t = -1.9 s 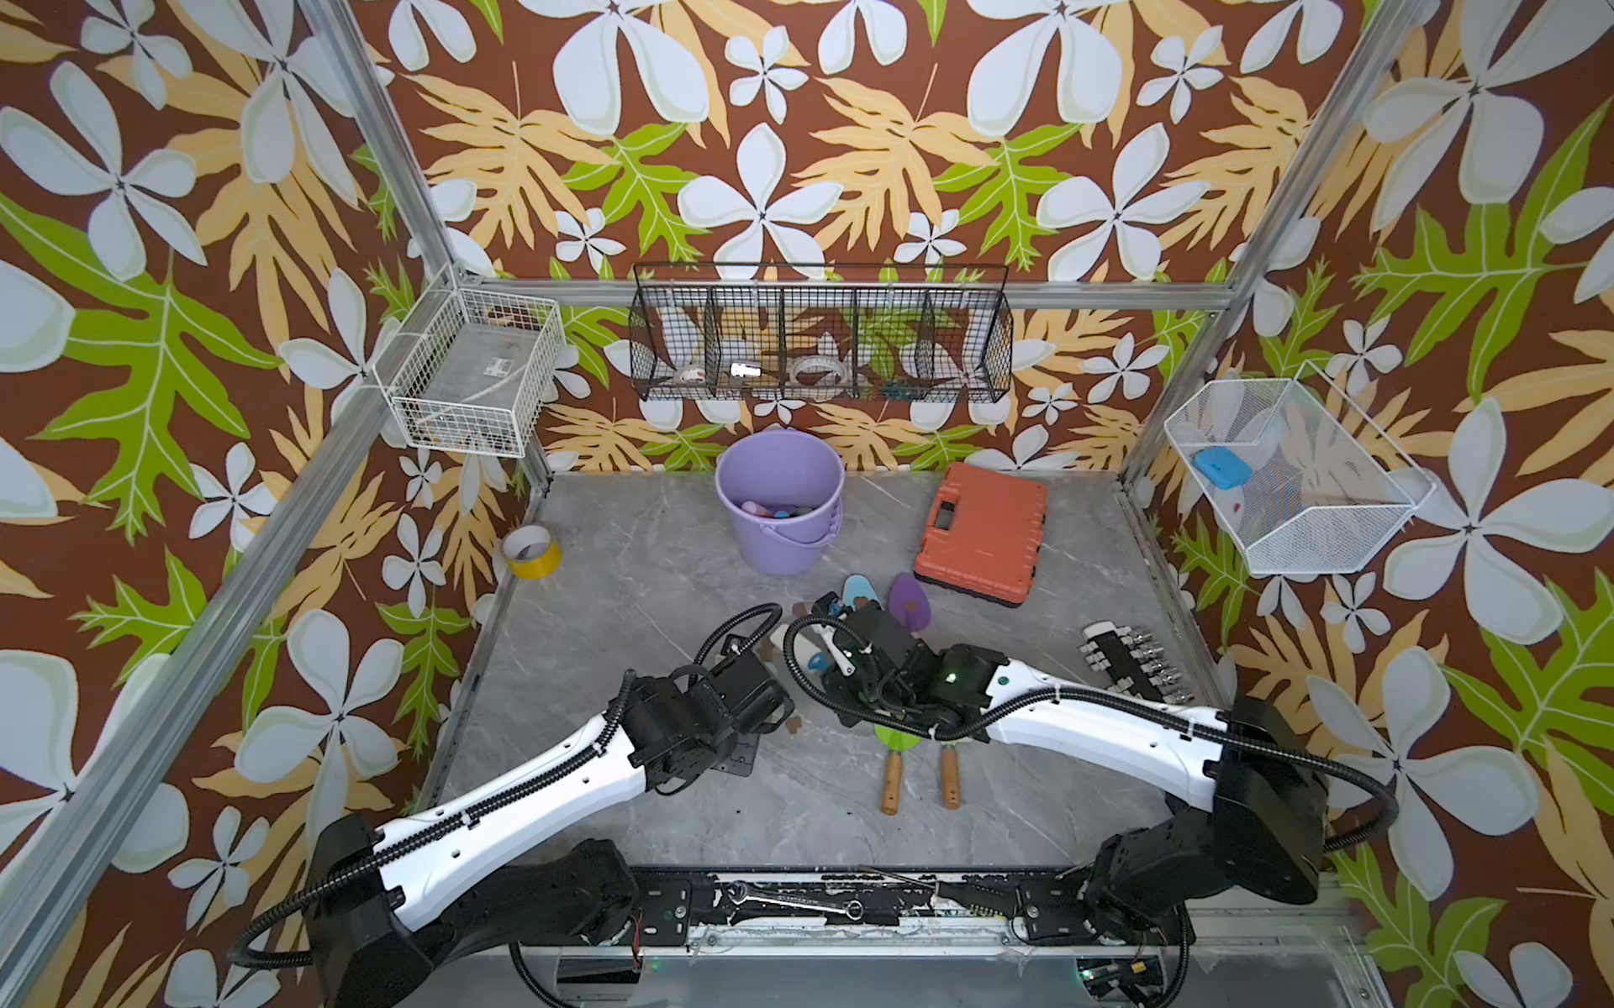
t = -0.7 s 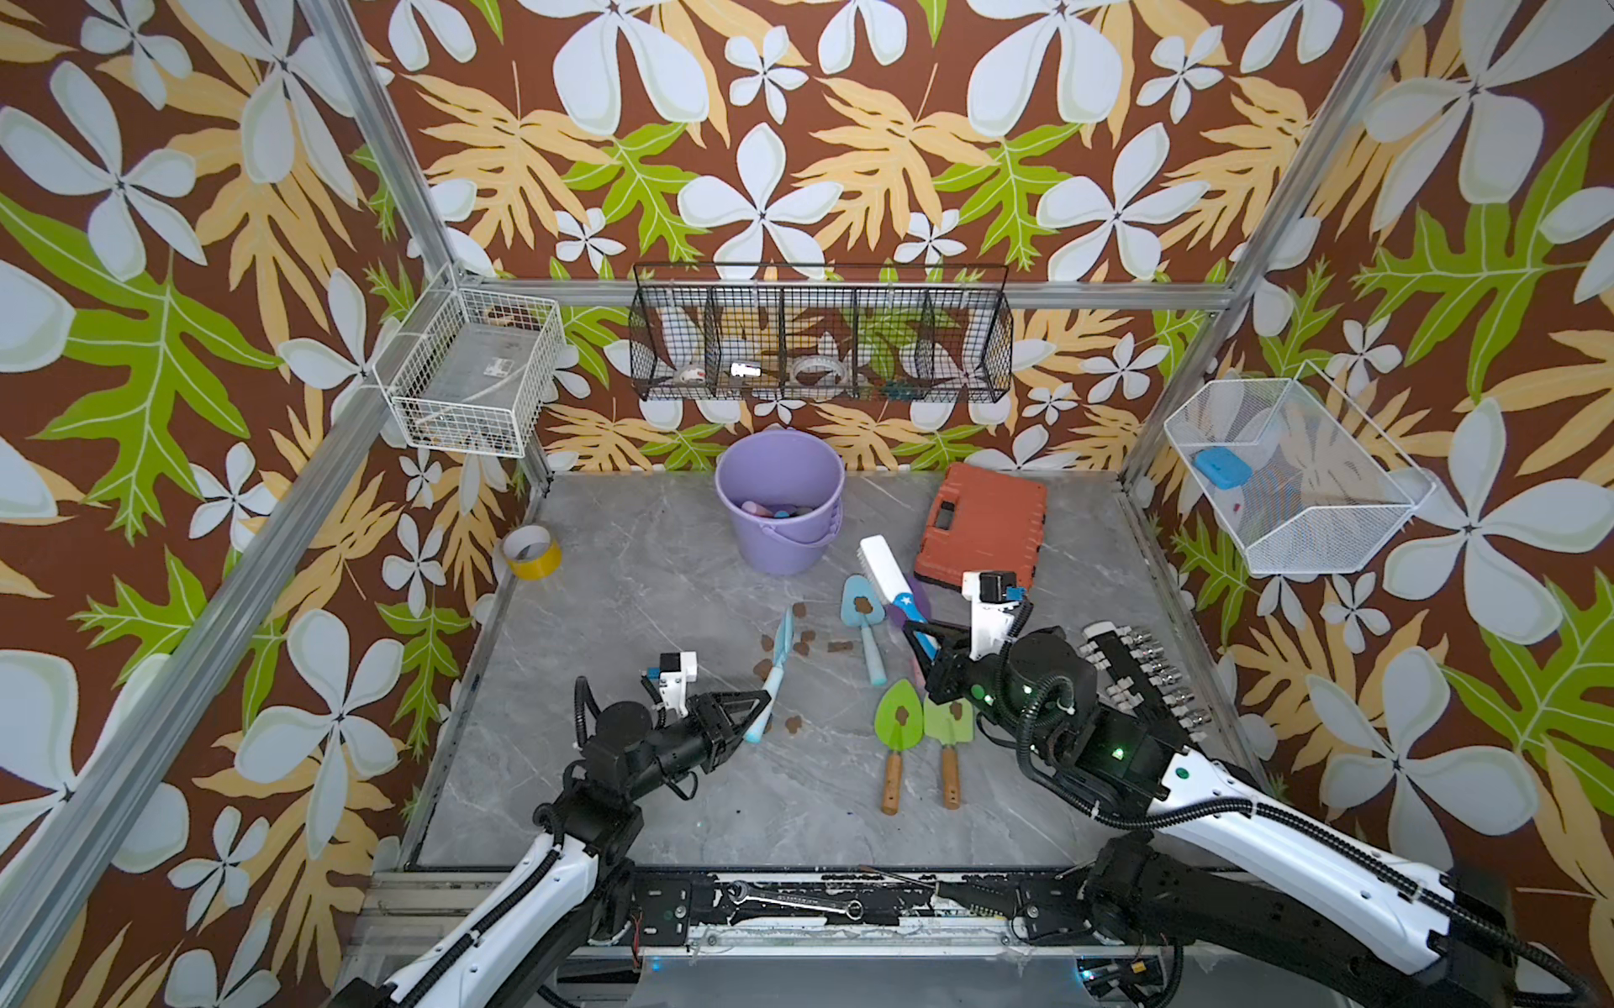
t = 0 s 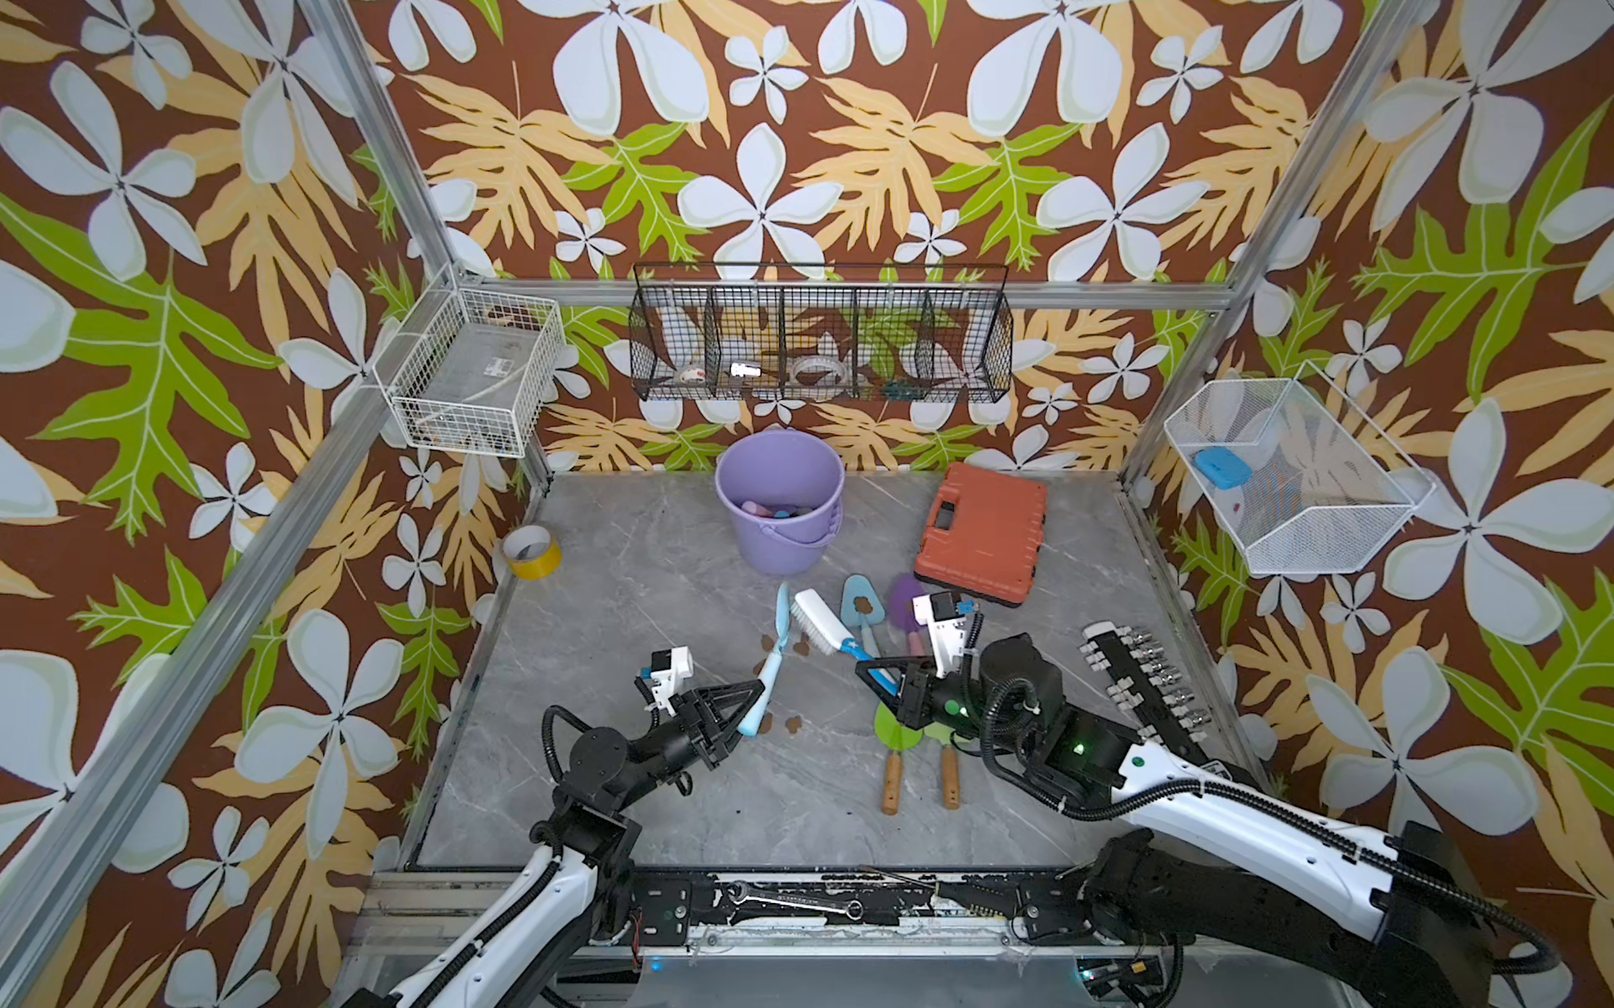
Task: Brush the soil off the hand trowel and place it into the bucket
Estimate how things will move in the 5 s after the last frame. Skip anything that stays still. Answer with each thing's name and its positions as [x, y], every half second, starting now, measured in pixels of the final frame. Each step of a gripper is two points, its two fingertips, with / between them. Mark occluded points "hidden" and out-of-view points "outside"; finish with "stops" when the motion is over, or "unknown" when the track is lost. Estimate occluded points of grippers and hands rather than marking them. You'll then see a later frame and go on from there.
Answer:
white and blue brush: [850, 648] [850, 658] [868, 616] [816, 647] [800, 638] [821, 622] [849, 608] [871, 596] [885, 587] [906, 595] [904, 617]
light blue trowel: [767, 660] [760, 656] [755, 627] [742, 630] [735, 643] [739, 614] [745, 575] [753, 535] [764, 492] [789, 498] [794, 506]
robot's left gripper: [763, 691]/[760, 684] [755, 683]/[753, 676] [747, 643]/[755, 637] [718, 669]/[734, 670] [725, 686]/[741, 690] [724, 687]/[740, 691] [727, 682]/[743, 686] [734, 543]/[750, 544] [751, 491]/[766, 491] [737, 512]/[786, 510] [788, 656]/[842, 655]
robot's right gripper: [858, 668]/[863, 667] [858, 686]/[864, 685] [877, 633]/[884, 631] [821, 668]/[828, 664] [795, 665]/[802, 661] [797, 672]/[803, 667] [833, 628]/[840, 624] [880, 611]/[888, 609] [892, 605]/[901, 604] [910, 611]/[918, 610] [910, 641]/[918, 640]

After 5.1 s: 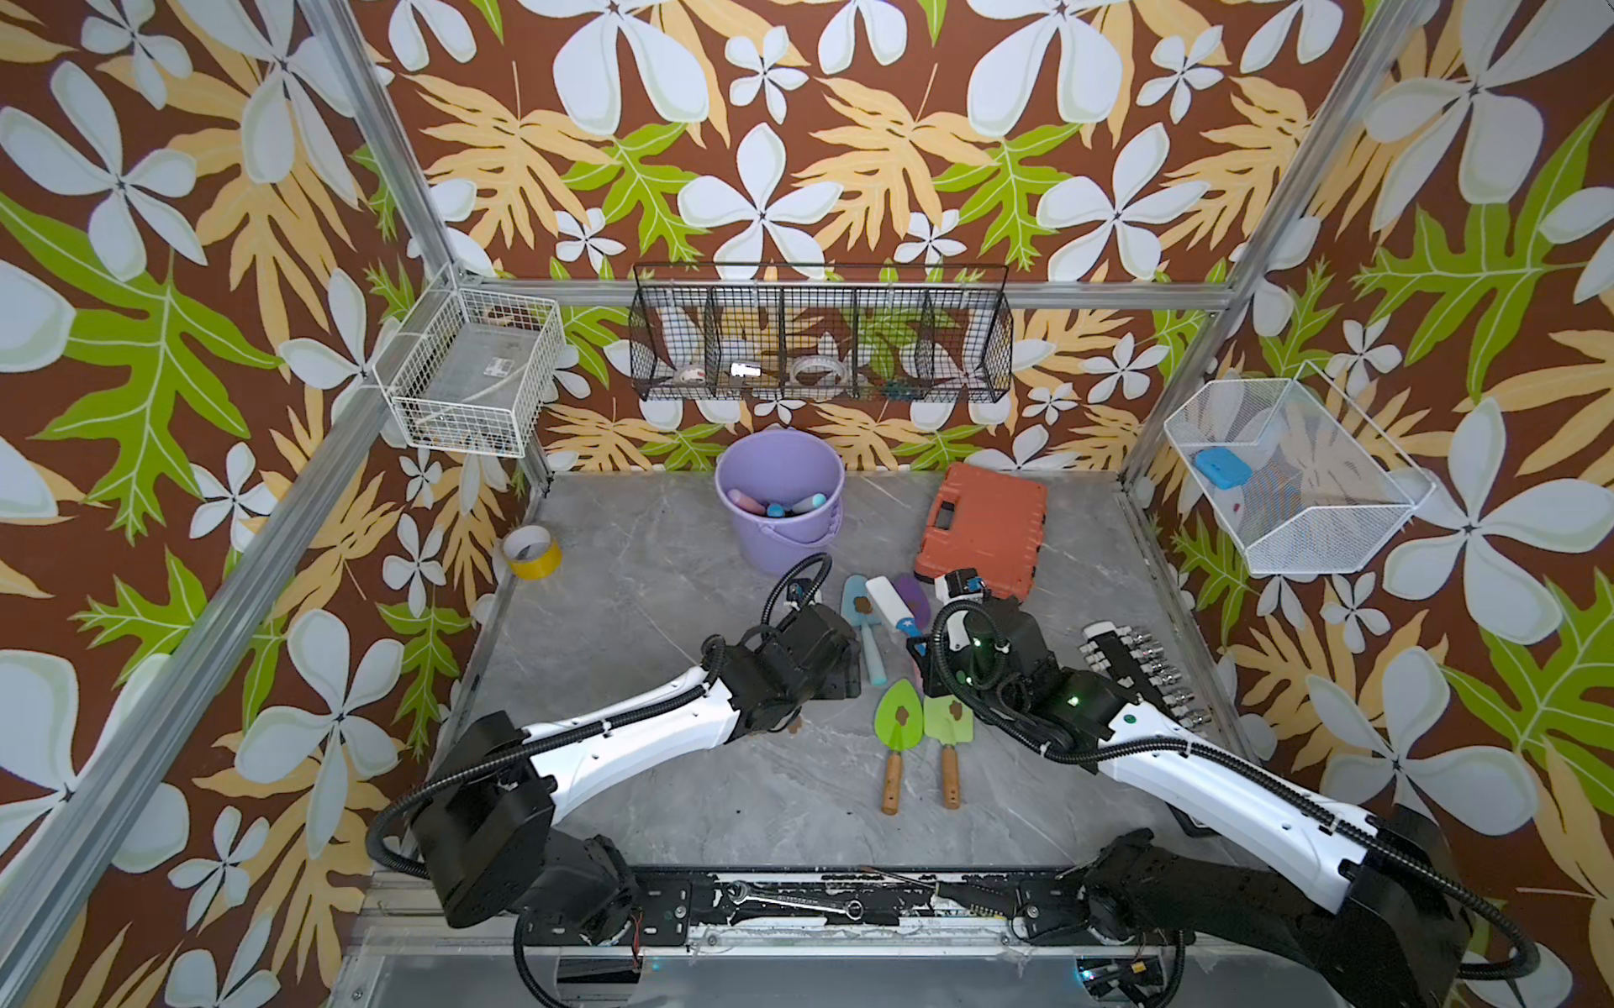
white and blue brush: [903, 622] [928, 616] [953, 610] [951, 612] [948, 607] [913, 615] [877, 622] [847, 635] [822, 652] [807, 671] [806, 677]
light blue trowel: [865, 625] [865, 625] [865, 625] [865, 625] [863, 622] [829, 640] [795, 658] [772, 675] [755, 690] stops
robot's left gripper: [799, 660]/[853, 659] [848, 642]/[894, 643] [863, 650]/[898, 654] [860, 655]/[882, 658] [857, 646]/[869, 648] [784, 655]/[798, 657] [764, 713]/[778, 716] [738, 703]/[753, 706] stops
robot's right gripper: [910, 642]/[919, 641] [937, 631]/[946, 631] [955, 629]/[964, 629] [953, 631]/[962, 632] [951, 628]/[959, 629] [930, 627]/[938, 627] [898, 639]/[904, 638] [861, 654]/[868, 649] [827, 684]/[834, 678] [809, 695]/[816, 689] [817, 682]/[824, 676]

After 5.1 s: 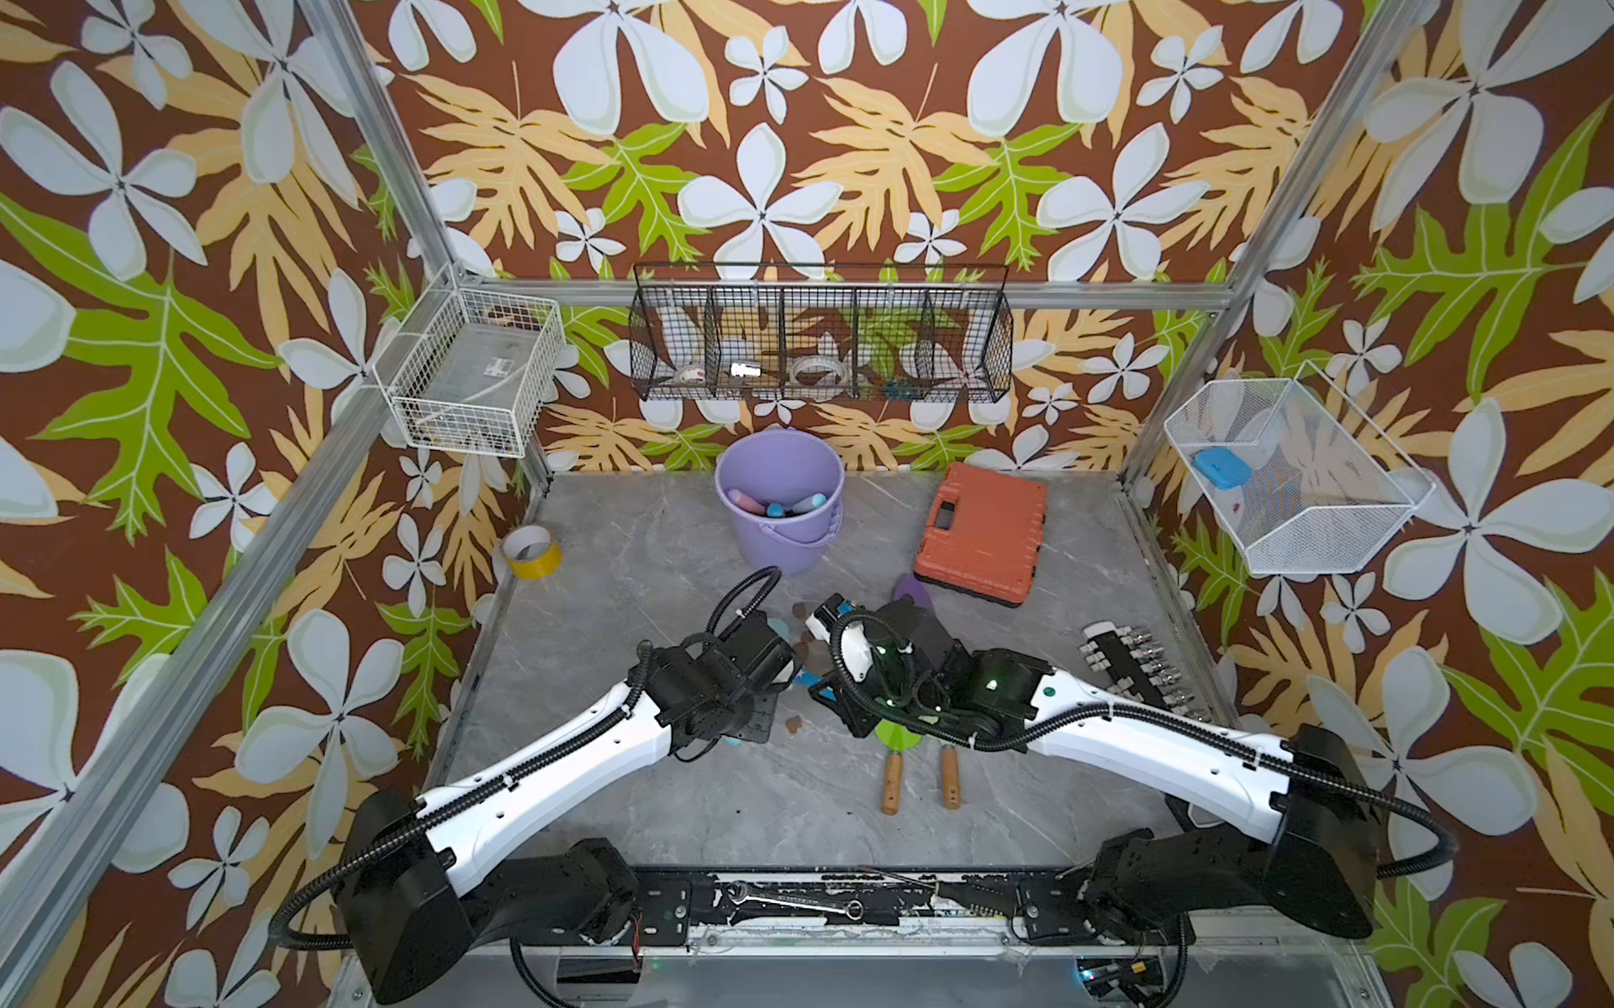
white and blue brush: [807, 678] [807, 663] [819, 619] [840, 637] [848, 627] [884, 599] [866, 622] [847, 645] [875, 648] [840, 653] [825, 610]
light blue trowel: [762, 685] [763, 684] [772, 676] [774, 678] [776, 677] [771, 661] [768, 653] [764, 645] [764, 627] [757, 633] [757, 640]
robot's left gripper: [740, 706]/[755, 710] [744, 705]/[759, 709] [748, 707]/[763, 711] [756, 704]/[770, 708] [759, 709]/[773, 712] [757, 691]/[766, 686] [768, 677]/[767, 670] [769, 668]/[766, 661] [767, 648]/[768, 642] [759, 659]/[762, 654] [759, 668]/[762, 661]
robot's right gripper: [813, 691]/[820, 685] [816, 675]/[823, 670] [820, 644]/[828, 640] [846, 656]/[853, 651] [853, 643]/[860, 639] [906, 616]/[914, 613] [874, 636]/[880, 634] [856, 666]/[861, 665] [878, 662]/[885, 662] [842, 665]/[849, 666] [834, 629]/[839, 629]

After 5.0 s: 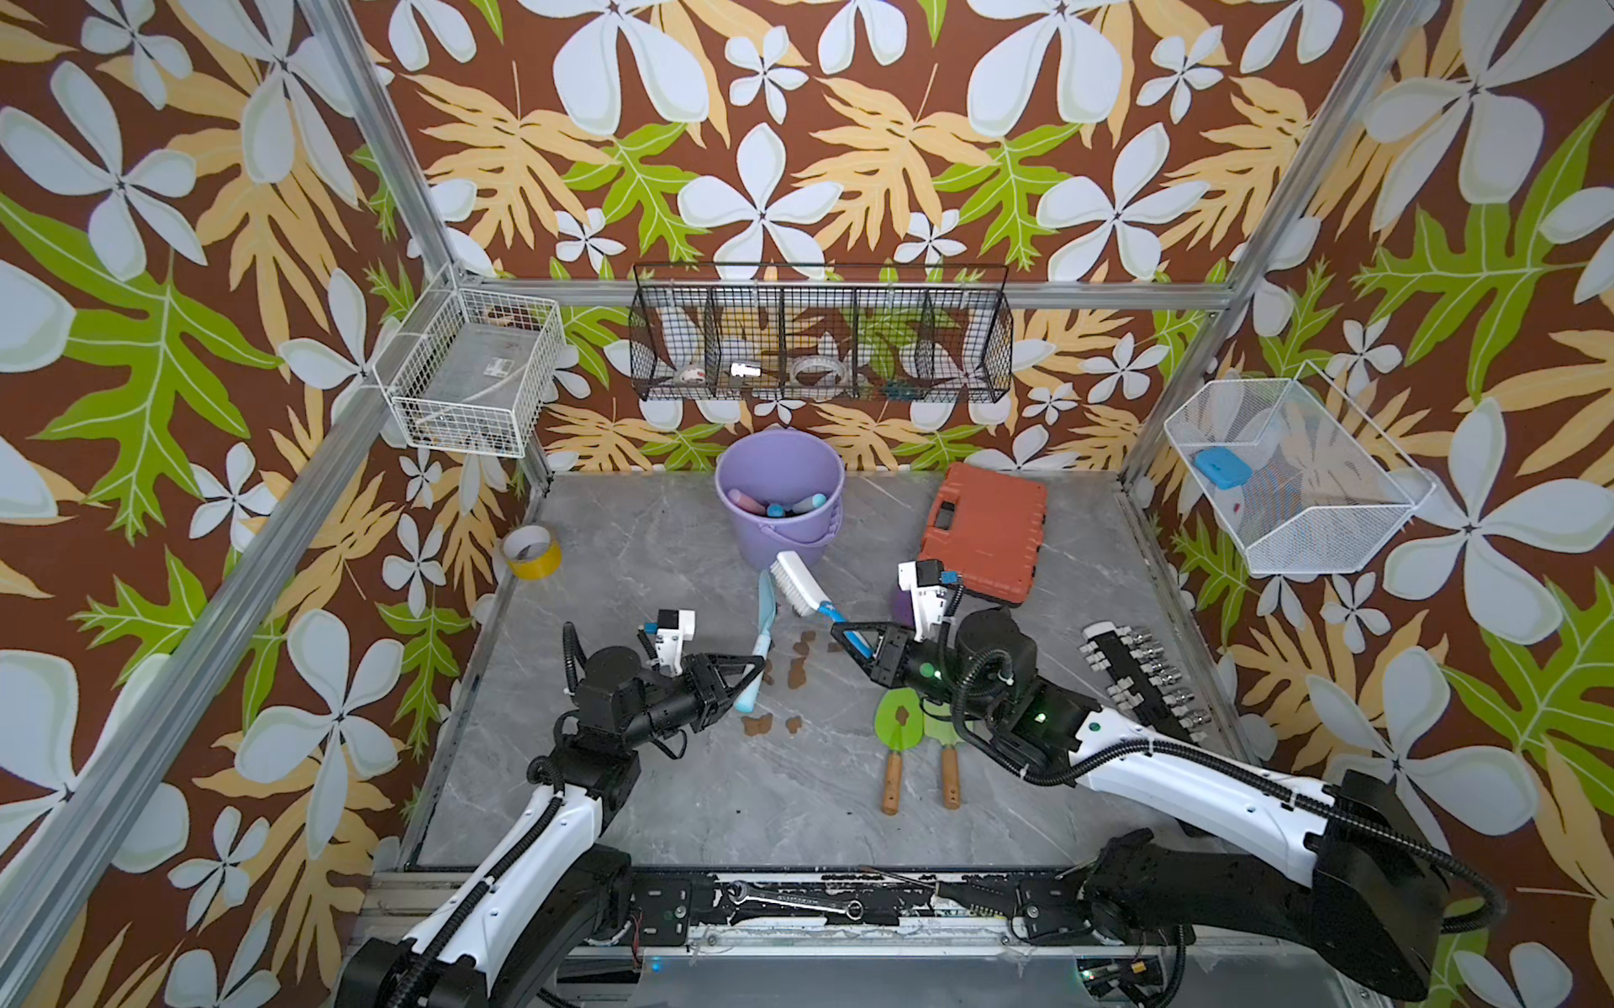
white and blue brush: [825, 610] [854, 622] [852, 641] [851, 659] [855, 647] [805, 661] [808, 650] [847, 618] [884, 606] [901, 609] [903, 607]
light blue trowel: [757, 640] [759, 642] [773, 643] [775, 636] [757, 640] [757, 650] [746, 652] [734, 622] [741, 542] [773, 476] [772, 474]
robot's left gripper: [759, 668]/[762, 661] [761, 676]/[771, 671] [769, 680]/[777, 676] [767, 662]/[776, 658] [756, 687]/[768, 684] [743, 690]/[758, 692] [733, 697]/[748, 699] [738, 681]/[753, 683] [731, 554]/[747, 553] [767, 479]/[781, 479] [763, 492]/[777, 492]
robot's right gripper: [834, 629]/[839, 629] [853, 638]/[859, 637] [864, 656]/[871, 656] [865, 674]/[872, 673] [881, 649]/[889, 647] [804, 688]/[811, 684] [794, 683]/[801, 678] [861, 616]/[869, 613] [890, 630]/[899, 629] [906, 631]/[915, 630] [908, 629]/[917, 627]

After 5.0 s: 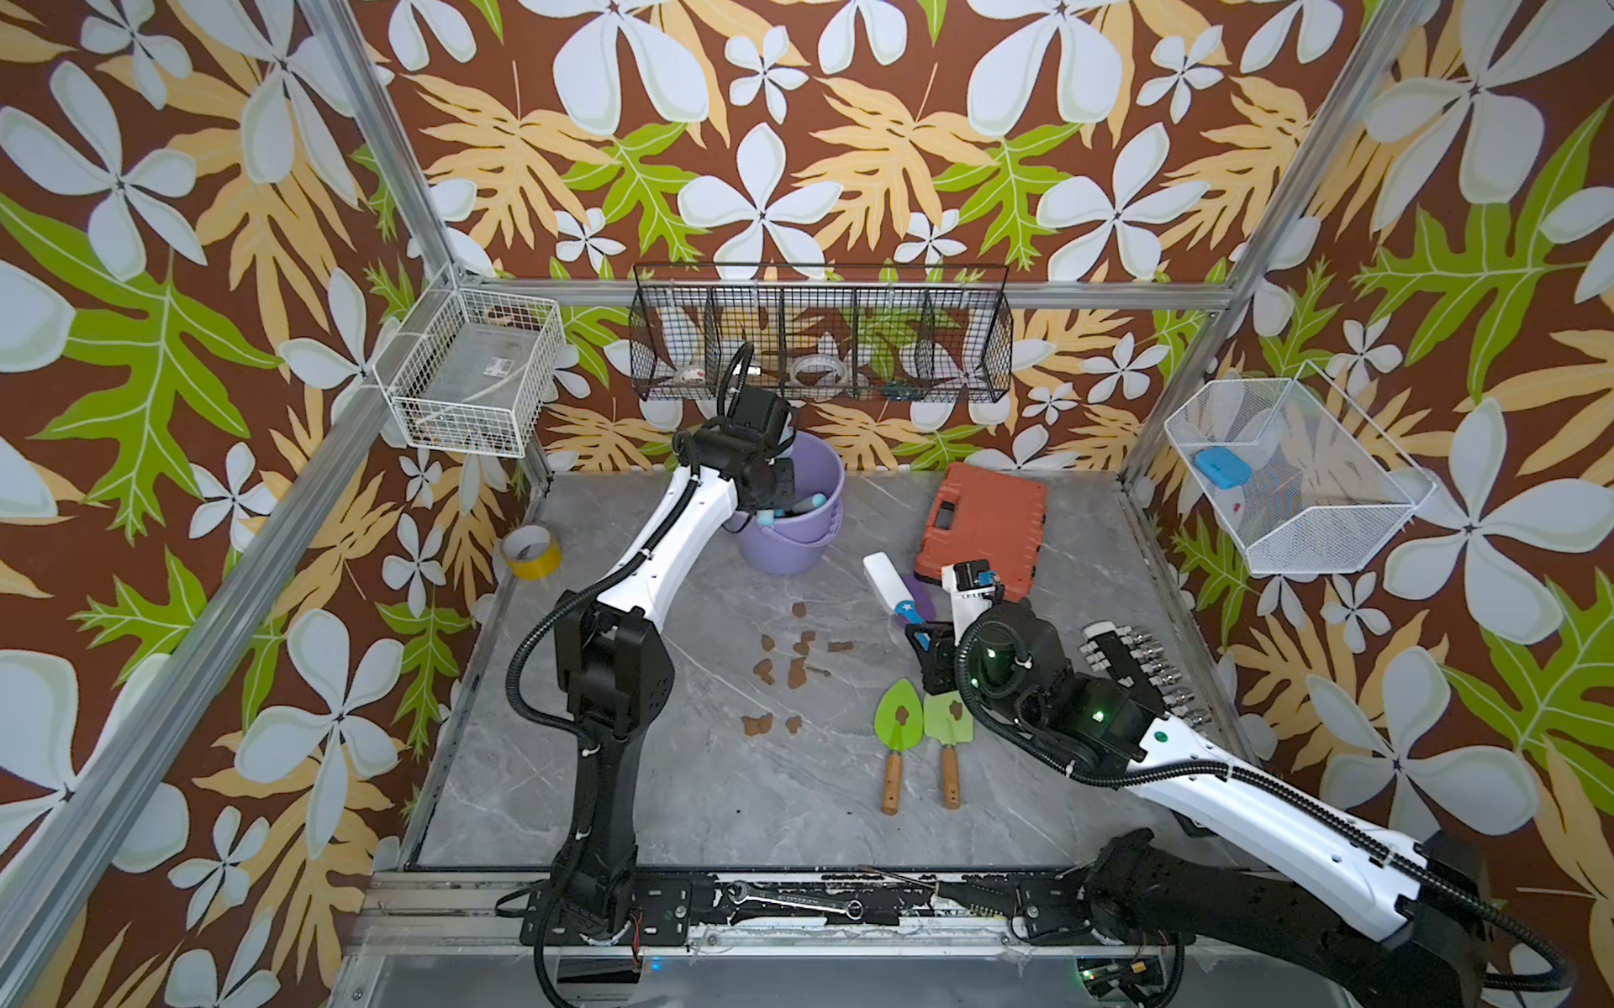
white and blue brush: [903, 607] [898, 600] [900, 602] [912, 631] [924, 650] [949, 652] [970, 650] [965, 647] [961, 643] [914, 633] [872, 645]
green trowel with wooden handle: [895, 741] [895, 741] [895, 741] [895, 741] [895, 741] [895, 741] [896, 741] [895, 738] [867, 722] [808, 702] [791, 686]
robot's left gripper: [763, 492]/[777, 492] [760, 492]/[774, 492] [751, 496]/[792, 497] [743, 577]/[783, 575] [810, 746]/[854, 755] [871, 773]/[915, 789] [877, 780]/[910, 793] [878, 776]/[900, 786] [830, 755]/[842, 761] [768, 734]/[781, 738] [768, 725]/[781, 728]
robot's right gripper: [908, 629]/[917, 627] [904, 620]/[912, 618] [905, 622]/[914, 621] [915, 641]/[924, 640] [931, 674]/[940, 673] [961, 671]/[970, 671] [971, 668]/[980, 669] [968, 668]/[976, 669] [964, 664]/[973, 665] [914, 645]/[921, 644] [864, 664]/[872, 661]

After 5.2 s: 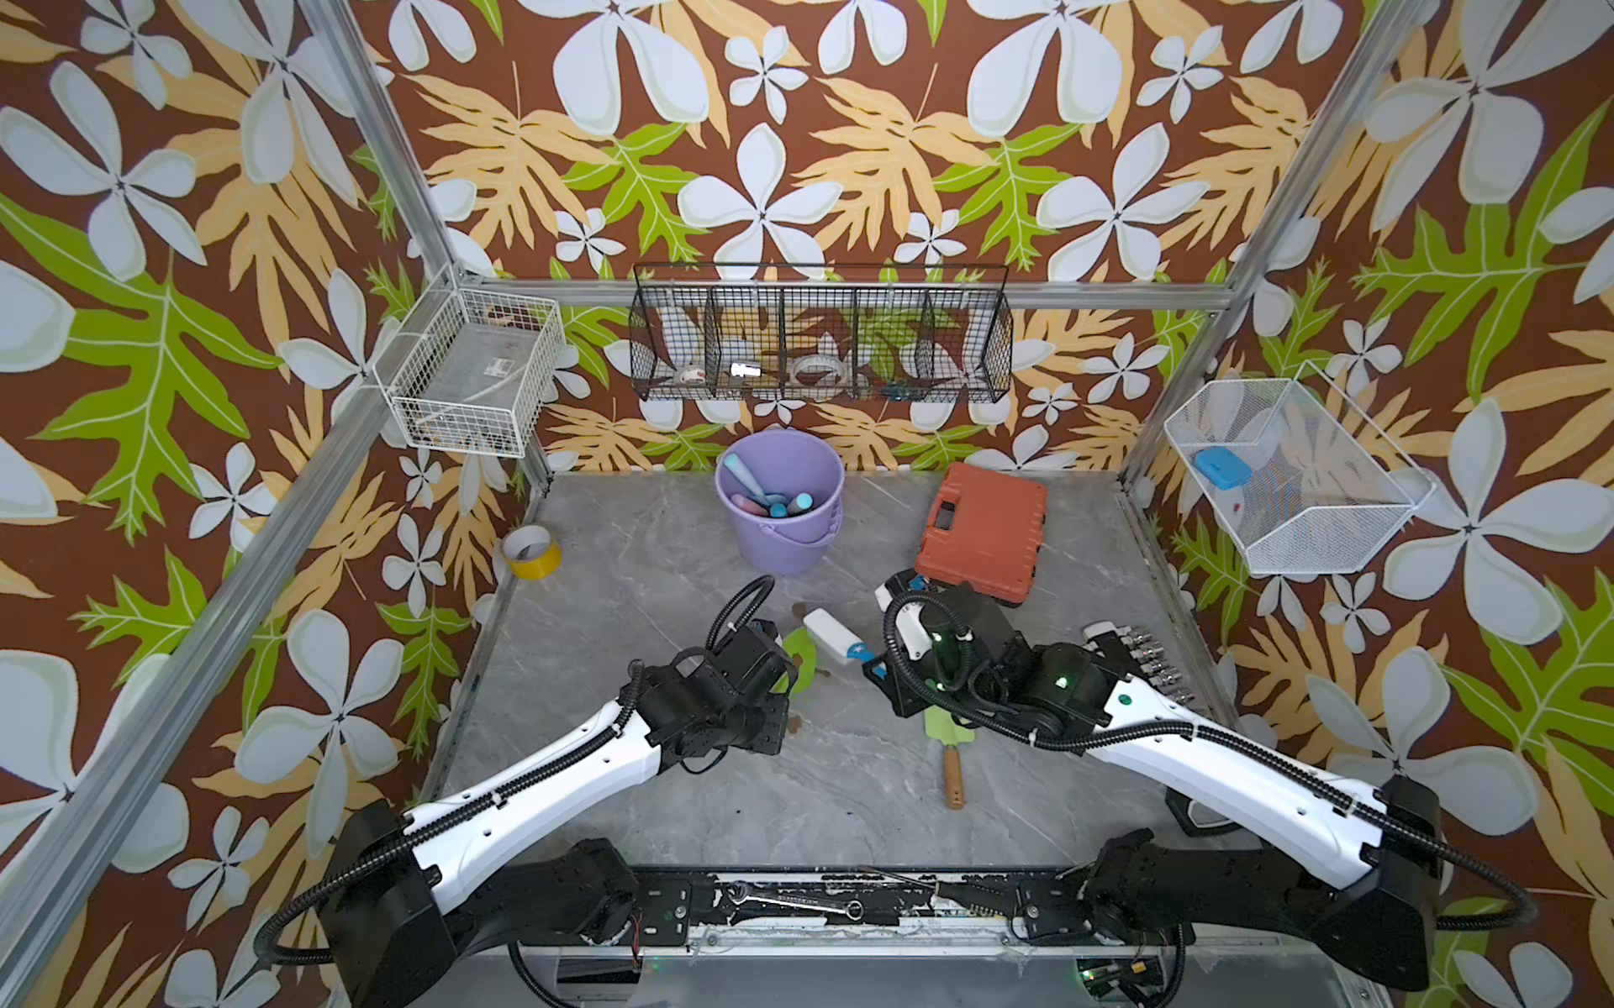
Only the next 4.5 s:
white and blue brush: [855, 650] [816, 681] [809, 685] [806, 689] [802, 703] [794, 711] [869, 649] [882, 644] [844, 656] [825, 673]
green trowel with wooden handle: [784, 680] [773, 683] [767, 688] [769, 688] [768, 687] [765, 686] [759, 679] stops
robot's left gripper: [764, 718]/[777, 721] [755, 715]/[768, 719] [749, 721]/[763, 724] [749, 725]/[763, 728] [751, 725]/[764, 727] [748, 721]/[762, 724] [758, 725]/[771, 727] [751, 693]/[752, 686] stops
robot's right gripper: [865, 670]/[873, 666] [855, 669]/[864, 664] [839, 678]/[847, 674] [835, 674]/[842, 671] [815, 697]/[822, 693] [787, 715]/[795, 710] [870, 656]/[877, 654] [893, 659]/[899, 658] [842, 681]/[847, 679] [856, 690]/[861, 688]

